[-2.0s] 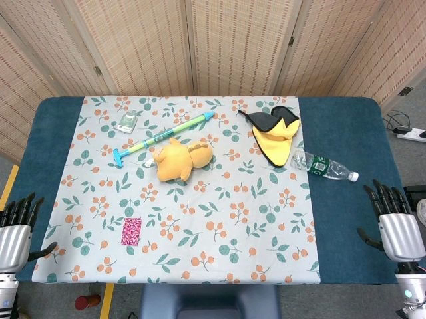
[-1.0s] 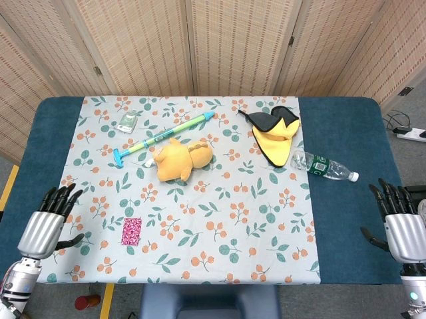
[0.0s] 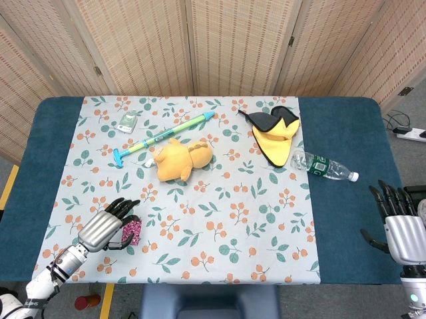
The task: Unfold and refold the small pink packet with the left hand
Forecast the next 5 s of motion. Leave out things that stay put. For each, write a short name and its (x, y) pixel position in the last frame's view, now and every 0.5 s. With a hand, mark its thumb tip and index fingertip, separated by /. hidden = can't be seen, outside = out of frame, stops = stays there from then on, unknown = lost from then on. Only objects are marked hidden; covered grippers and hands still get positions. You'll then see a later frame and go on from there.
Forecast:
pink patterned card: (131, 231) (131, 231) (131, 231) (130, 231) (116, 231) (113, 231) (113, 231) (113, 231) (112, 230) (111, 230) (108, 230)
left robot hand: (133, 234)/(139, 219) (138, 240)/(140, 228) (137, 241)/(140, 230) (135, 241)/(137, 230) (117, 238)/(118, 228) (122, 238)/(123, 228) (132, 241)/(133, 230) (131, 242)/(130, 231) (123, 241)/(123, 231) (117, 240)/(116, 230) (114, 239)/(114, 229)

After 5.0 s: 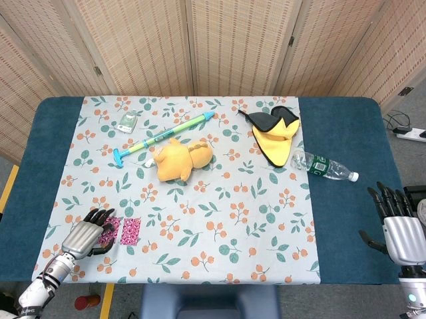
pink patterned card: (108, 230) (97, 229) (93, 229) (92, 229) (89, 228) stops
left robot hand: (114, 239)/(114, 229) (104, 236)/(104, 228) (101, 236)/(101, 228) (102, 237)/(102, 229) (104, 237)/(104, 227) (117, 237)/(118, 218) (130, 242)/(132, 213) (131, 246)/(133, 217) stops

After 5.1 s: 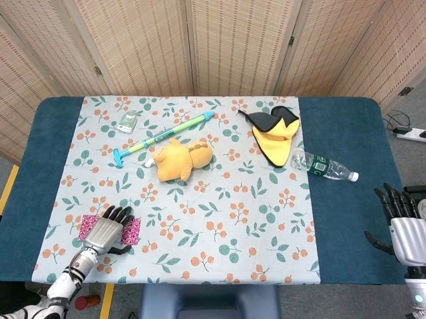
pink patterned card: (130, 231) (129, 231) (118, 229) (91, 226) (86, 227) (88, 228) (88, 228) hidden hidden (88, 228) hidden
pink patterned card: hidden hidden (110, 230) (110, 230) (110, 230) (110, 230) (110, 230) (110, 230) (110, 230) (105, 229) (97, 228)
left robot hand: (131, 246)/(133, 217) (127, 245)/(132, 216) (116, 242)/(120, 214) (90, 239)/(93, 210) (85, 242)/(89, 213) (85, 242)/(89, 212) (93, 243)/(99, 212) (102, 244)/(109, 214) (105, 244)/(112, 215) (100, 242)/(108, 214) (92, 241)/(99, 212)

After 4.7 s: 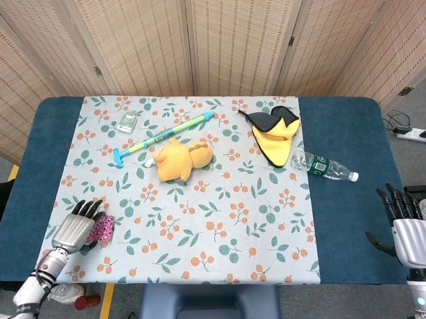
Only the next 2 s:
pink patterned card: (102, 228) (93, 228) (88, 227) stops
left robot hand: (97, 241)/(104, 213) (88, 240)/(95, 212) (83, 240)/(89, 211) (76, 232)/(76, 199) (68, 221)/(60, 186)

